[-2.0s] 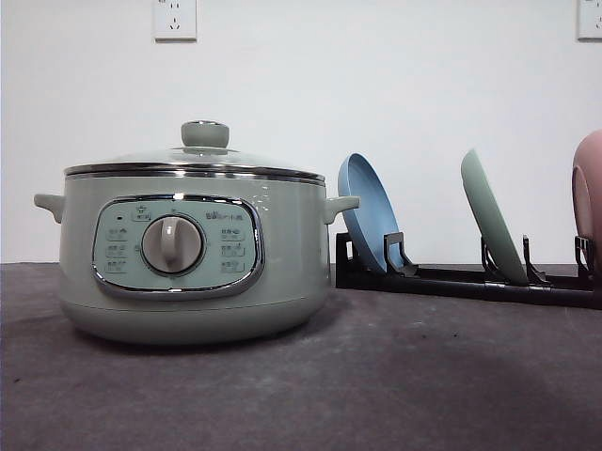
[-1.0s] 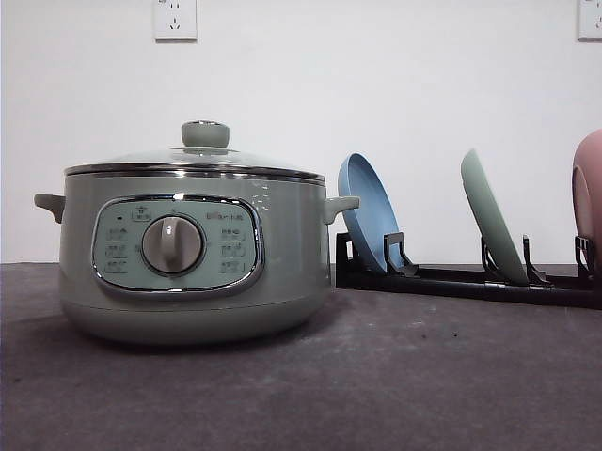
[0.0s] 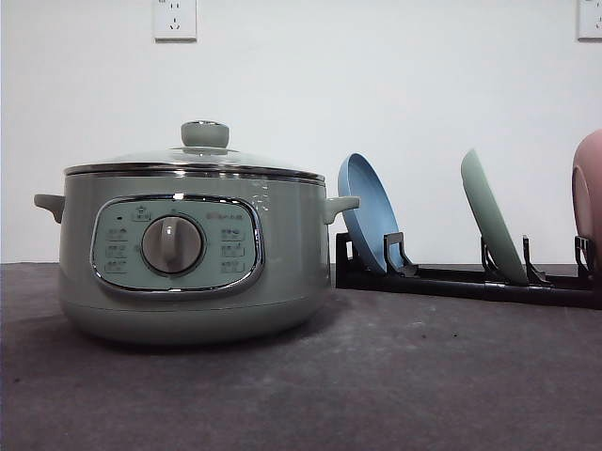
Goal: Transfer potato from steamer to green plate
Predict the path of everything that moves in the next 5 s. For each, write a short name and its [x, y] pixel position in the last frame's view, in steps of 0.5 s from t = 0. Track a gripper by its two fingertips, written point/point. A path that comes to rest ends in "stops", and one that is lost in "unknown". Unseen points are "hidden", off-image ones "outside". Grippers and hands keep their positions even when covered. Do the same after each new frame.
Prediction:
green plate: [493, 218] [493, 218] [493, 218] [493, 218] [493, 218] [493, 218] [493, 206] [492, 188] [503, 97] [518, 16] [541, 52]
robot's right gripper: outside outside outside/[515, 26] [438, 83]/[481, 117] [444, 134]/[480, 160] [449, 147]/[474, 164] [458, 165]/[458, 165] [458, 150]/[458, 150] [461, 53]/[461, 53] outside outside

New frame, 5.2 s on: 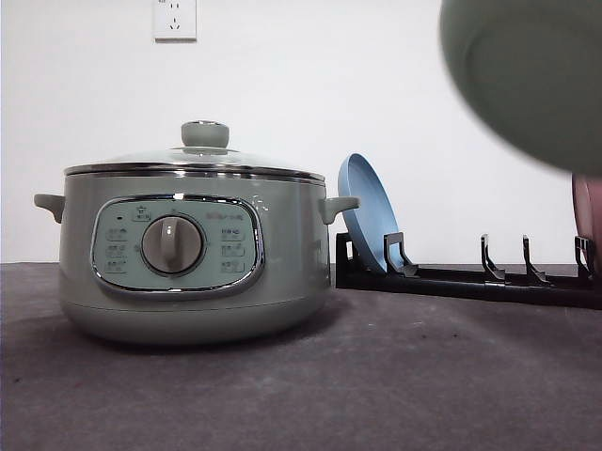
green plate: [550, 66] [522, 235] [489, 323] [483, 346] [476, 369] stops
robot's left gripper: outside outside outside outside outside outside outside outside [108, 36]/outside [184, 130]/[240, 116] [210, 165]/[263, 155]
robot's right gripper: outside [508, 205]/[509, 204] [459, 346]/[459, 346] [436, 428]/[439, 413] [357, 324]/[404, 280] outside/[306, 4] outside outside outside outside outside

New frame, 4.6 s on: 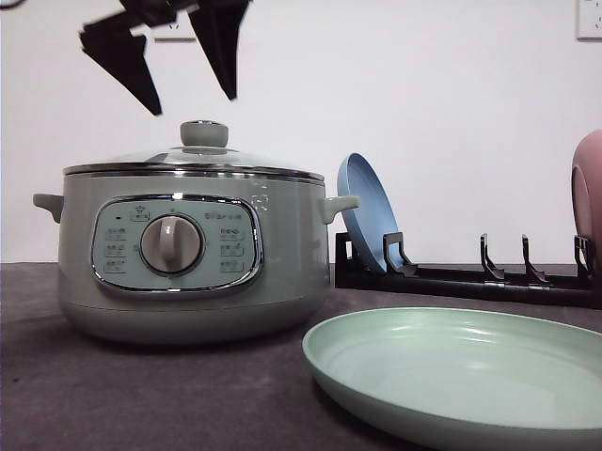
glass lid with knob: [196, 159] [196, 159] [196, 159] [196, 159] [197, 155] [201, 128] [200, 89] [162, 82] [109, 87] [82, 87] [69, 86]
robot's left gripper: [205, 152]/[258, 141] [213, 166]/[261, 158] [224, 169]/[257, 163] [235, 175]/[243, 173] [239, 173]/[239, 173] [243, 119]/[243, 119] [242, 78]/[242, 78] [184, 86]/[184, 86] [128, 92]/[128, 92] [112, 91]/[112, 91] [97, 91]/[97, 91]
robot's right gripper: outside outside outside outside outside outside outside outside outside [290, 30]/[338, 74] [192, 107]/[250, 141]

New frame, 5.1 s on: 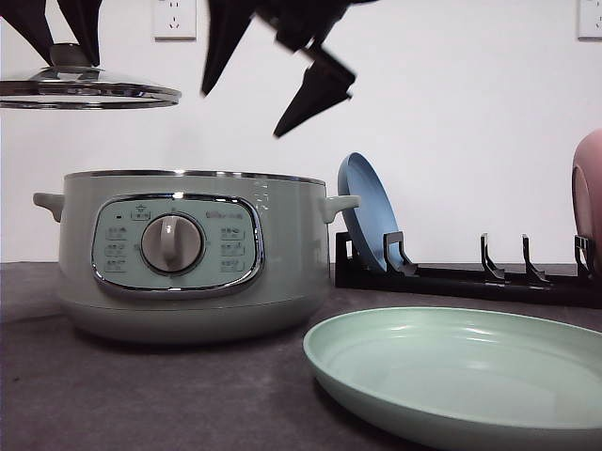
orange-brown potato: hidden hidden hidden hidden hidden hidden hidden [442, 2] [523, 139] [528, 292] [488, 302]
robot's right gripper: [196, 101]/[253, 136] [147, 184]/[212, 202] [140, 245]/[208, 249] [163, 255]/[198, 257] [172, 243]/[201, 245] [174, 114]/[199, 121] outside outside [498, 144]/[530, 149] [483, 294]/[517, 299] [449, 299]/[482, 306]

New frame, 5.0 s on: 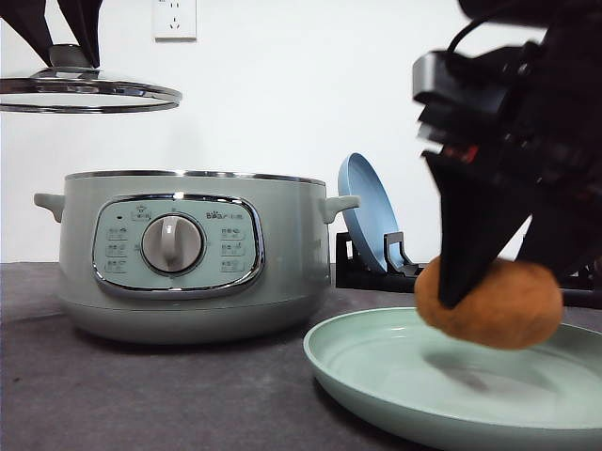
glass lid with knob: [69, 87] [69, 87] [69, 87] [71, 89] [92, 91] [174, 96] [179, 121] [189, 143] [195, 154] [197, 156] [197, 159]
orange-brown potato: [488, 302] [477, 334] [472, 343] stops
robot's left gripper: [97, 93]/[97, 93] [97, 92]/[97, 92] [97, 93]/[97, 93] [97, 94]/[97, 94] [125, 96]/[125, 96] [213, 100]/[213, 100] [227, 123]/[227, 123] [235, 155]/[235, 155] [238, 172]/[238, 172] stops
robot's right gripper: [449, 299]/[482, 306] [437, 337]/[471, 342] [419, 303]/[503, 319] outside/[587, 30] outside outside stops

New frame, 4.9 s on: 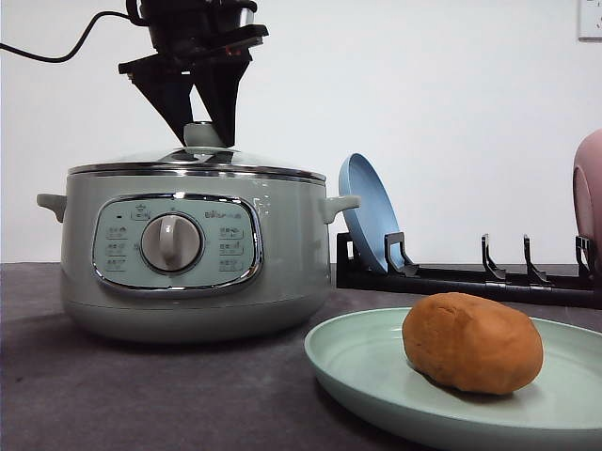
robot's left gripper: [240, 175]/[240, 175] [239, 175]/[239, 175] [222, 177]/[266, 169] [217, 113]/[267, 99] outside outside outside outside outside outside outside

